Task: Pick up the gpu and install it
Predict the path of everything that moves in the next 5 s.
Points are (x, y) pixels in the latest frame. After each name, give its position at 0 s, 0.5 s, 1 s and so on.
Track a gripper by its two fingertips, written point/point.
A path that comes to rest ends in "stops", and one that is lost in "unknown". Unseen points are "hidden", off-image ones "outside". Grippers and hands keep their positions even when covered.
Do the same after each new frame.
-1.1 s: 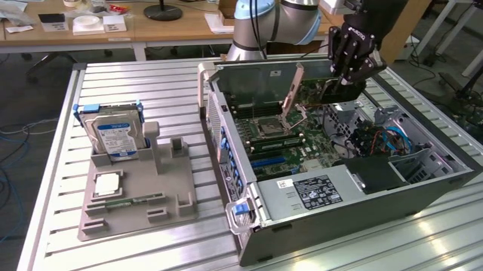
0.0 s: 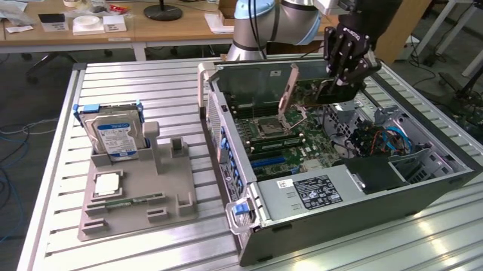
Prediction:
graphics card with metal bracket: (318, 91) (315, 92) (312, 93) (310, 94) (308, 94) (307, 95) stops
gripper: (328, 86)/(332, 92) (322, 87)/(326, 93) (322, 87)/(326, 93) (318, 88)/(322, 94) (316, 89)/(320, 94) (315, 89)/(320, 95) stops

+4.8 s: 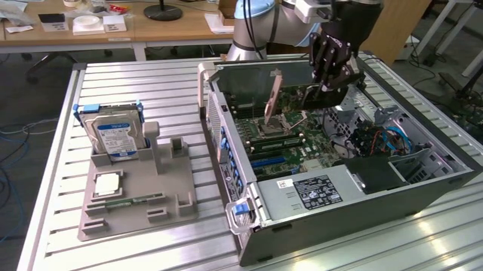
graphics card with metal bracket: (305, 97) (304, 99) (303, 101) (302, 102) (301, 105) (300, 107) (299, 109) (298, 111) (298, 112) stops
gripper: (314, 92)/(318, 98) (313, 94)/(317, 99) (312, 96)/(316, 102) (312, 98)/(316, 103) (311, 98)/(315, 104) (310, 102)/(313, 107) (309, 103)/(313, 109) (308, 105)/(312, 111) (307, 107)/(311, 113) stops

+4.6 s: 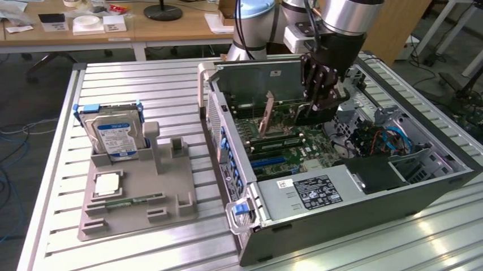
graphics card with metal bracket: (297, 114) (297, 114) (296, 115) (295, 117) (294, 120) (292, 123) (291, 126) (290, 129) (288, 132) (287, 134) (285, 137)
gripper: (306, 109)/(310, 115) (306, 110)/(310, 115) (306, 111)/(309, 116) (305, 113)/(308, 119) (304, 115)/(308, 120) (303, 117)/(306, 123) (302, 120)/(305, 126) (300, 124)/(304, 129) (299, 126)/(302, 132) (296, 129)/(300, 135) (294, 131)/(297, 137)

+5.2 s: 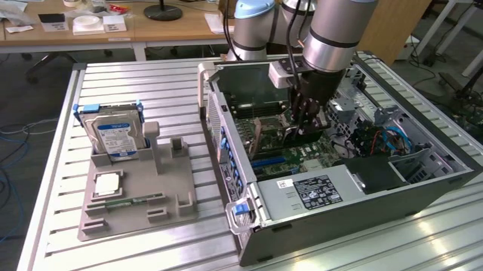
graphics card with metal bracket: (285, 138) (284, 138) (283, 139) (283, 139) (282, 141) (280, 141) (279, 142) (278, 142) stops
gripper: (294, 131)/(297, 137) (294, 132)/(297, 137) (293, 133)/(296, 138) (292, 134)/(295, 140) (291, 136)/(294, 142) (288, 137)/(292, 142) (287, 137)/(291, 143) (287, 137)/(290, 143) stops

